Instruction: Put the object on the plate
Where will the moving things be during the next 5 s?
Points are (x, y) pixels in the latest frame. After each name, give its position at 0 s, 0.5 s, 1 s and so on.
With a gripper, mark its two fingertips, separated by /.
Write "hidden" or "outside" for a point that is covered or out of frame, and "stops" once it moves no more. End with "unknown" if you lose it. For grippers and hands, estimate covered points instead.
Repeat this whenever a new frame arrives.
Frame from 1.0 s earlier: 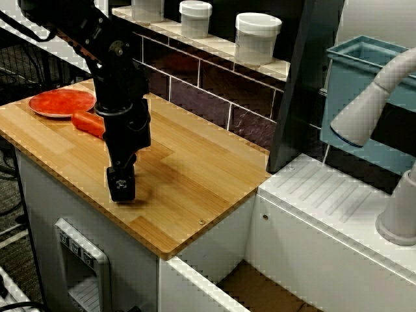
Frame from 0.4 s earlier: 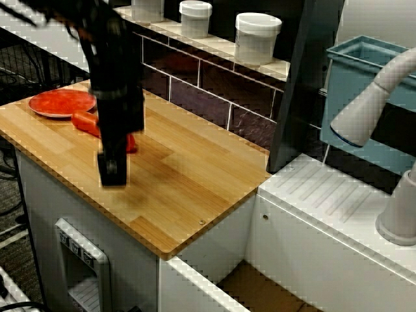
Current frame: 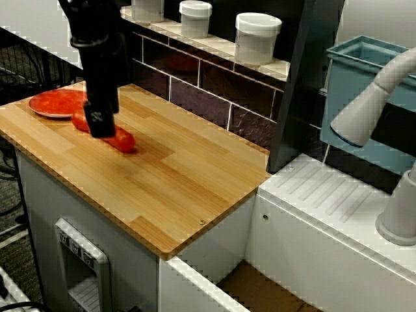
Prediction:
red toy sausage: (103, 131) (103, 131) (103, 131) (103, 131) (103, 130) (103, 130) (94, 101) (64, 74) (39, 67) (44, 80) (53, 91)
black robot gripper: (103, 136)/(110, 113) (87, 129)/(104, 108) (82, 122)/(101, 103) (84, 131)/(103, 113) (88, 135)/(105, 119) (93, 139)/(107, 125) (85, 112)/(97, 100) (61, 84)/(59, 73) (43, 76)/(28, 66) (50, 88)/(33, 77) (60, 97)/(41, 87)

